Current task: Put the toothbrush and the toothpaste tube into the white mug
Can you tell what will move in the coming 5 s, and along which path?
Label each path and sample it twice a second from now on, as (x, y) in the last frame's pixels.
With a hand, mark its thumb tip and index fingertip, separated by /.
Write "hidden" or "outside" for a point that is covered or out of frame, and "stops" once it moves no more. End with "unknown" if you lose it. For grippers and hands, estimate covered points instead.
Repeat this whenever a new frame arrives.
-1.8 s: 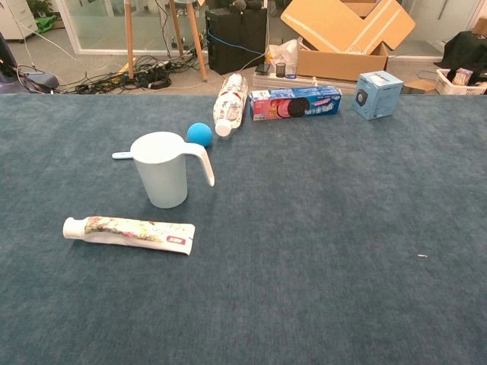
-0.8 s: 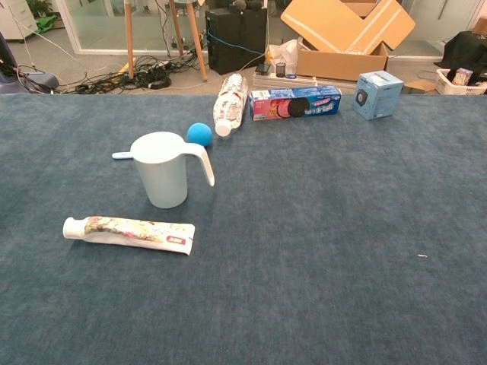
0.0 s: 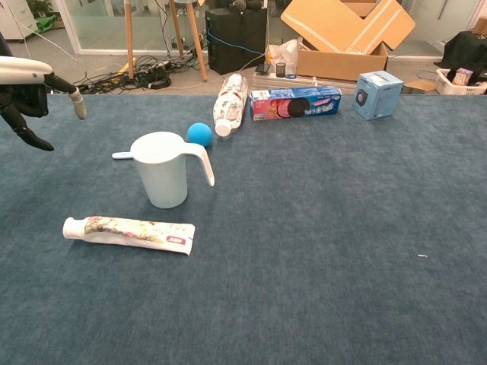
five-fingered robot hand: (52, 149)/(82, 118) (88, 148)/(105, 126) (109, 151)/(125, 130) (118, 153)/(128, 134) (124, 159)/(131, 141) (126, 159)/(130, 142) (127, 159)/(129, 146) (129, 158)/(130, 149) (129, 161)/(129, 151) (127, 163)/(125, 153) (128, 163)/(124, 154)

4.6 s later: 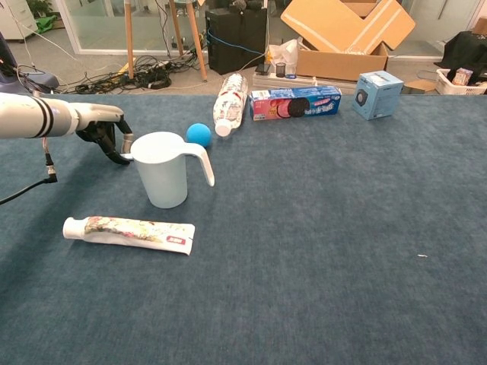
light blue toothbrush: (154, 152) (157, 150) (158, 148) (162, 146) (162, 138) (148, 120) (112, 102) (84, 81) (74, 63) (72, 49) (82, 55)
blue ball: (199, 135) (195, 125) (183, 122) (179, 123) stops
five-fingered robot hand: (128, 163)/(125, 154) (128, 163)/(124, 154) (129, 160)/(124, 150) (131, 156)/(127, 145) (130, 147)/(126, 135) (117, 123)/(114, 112) (94, 96)/(88, 84) (72, 74)/(62, 59) (63, 49)/(51, 32) (62, 27)/(49, 8) (77, 17)/(66, 0)

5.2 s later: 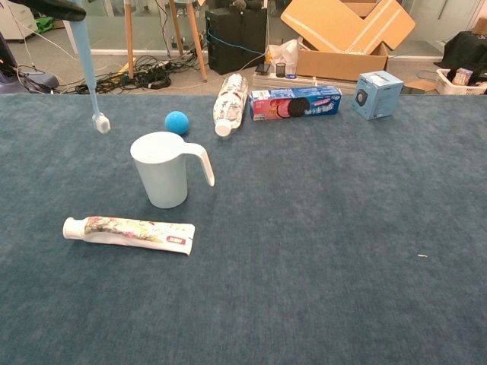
light blue toothbrush: (87, 60) (114, 43) (154, 42) (180, 51) (190, 69) (188, 85) (170, 105) (179, 154) stops
five-fingered robot hand: (84, 15)/(74, 0) (126, 4)/(115, 0) (166, 0)/(157, 0) (195, 5)/(186, 0) (206, 28)/(193, 5) (203, 48)/(186, 30) (183, 71)/(167, 56) (167, 97)/(163, 87) (125, 108)/(141, 88) (58, 140)/(93, 111) (17, 187)/(62, 147)

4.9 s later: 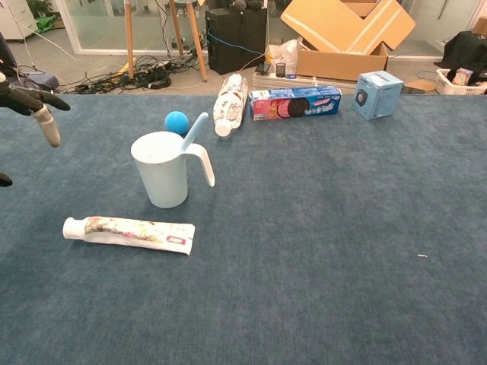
floral toothpaste tube: (130, 233) (130, 233) (130, 233) (130, 233) (130, 233) (131, 234) (132, 234) (131, 235) (131, 235) (128, 234) (111, 224)
five-fingered robot hand: (11, 182)/(56, 145) (43, 204)/(84, 153) (46, 195)/(80, 144) (53, 219)/(70, 190) (72, 231)/(90, 202) (84, 235)/(97, 208) (93, 236)/(102, 212) (100, 239)/(104, 216) (104, 241)/(106, 217) (105, 237)/(102, 218) (90, 227)/(84, 208)

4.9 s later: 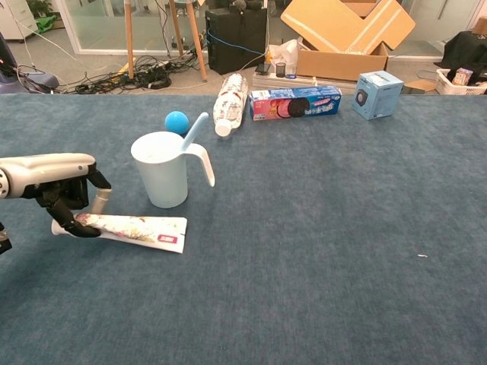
light blue toothbrush: (182, 151) (182, 151) (182, 151) (182, 151) (182, 151) (182, 151) (181, 151) (179, 151) (173, 146) (180, 145) (177, 139)
floral toothpaste tube: (120, 229) (75, 203) (41, 170) (54, 117) (84, 97) (103, 97) (103, 113) (114, 124) (126, 139) (136, 145) (144, 149)
five-fingered robot hand: (100, 233)/(94, 215) (50, 203)/(44, 181) (13, 166)/(5, 141) (27, 111)/(19, 84) (59, 91)/(52, 63) (84, 92)/(79, 66) (91, 109)/(88, 85) (101, 121)/(100, 98) (113, 137)/(112, 115) (131, 145)/(131, 123) (142, 150)/(143, 128)

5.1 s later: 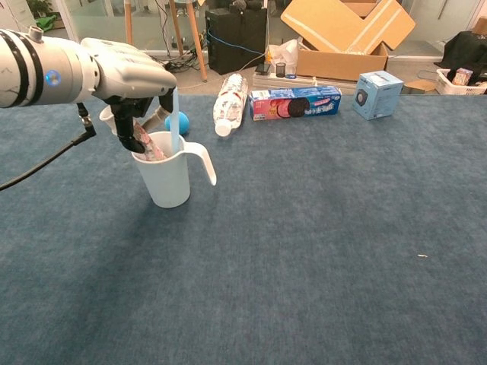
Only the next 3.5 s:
light blue toothbrush: (175, 138) (183, 139) (189, 137) (189, 139) stops
floral toothpaste tube: (145, 150) (149, 148) (153, 147) (157, 147) stops
five-fingered robot hand: (144, 151)/(145, 129) (148, 147)/(156, 127) (149, 149)/(171, 122) (143, 141)/(173, 107) (110, 122)/(146, 81) (39, 101)/(83, 40) outside outside

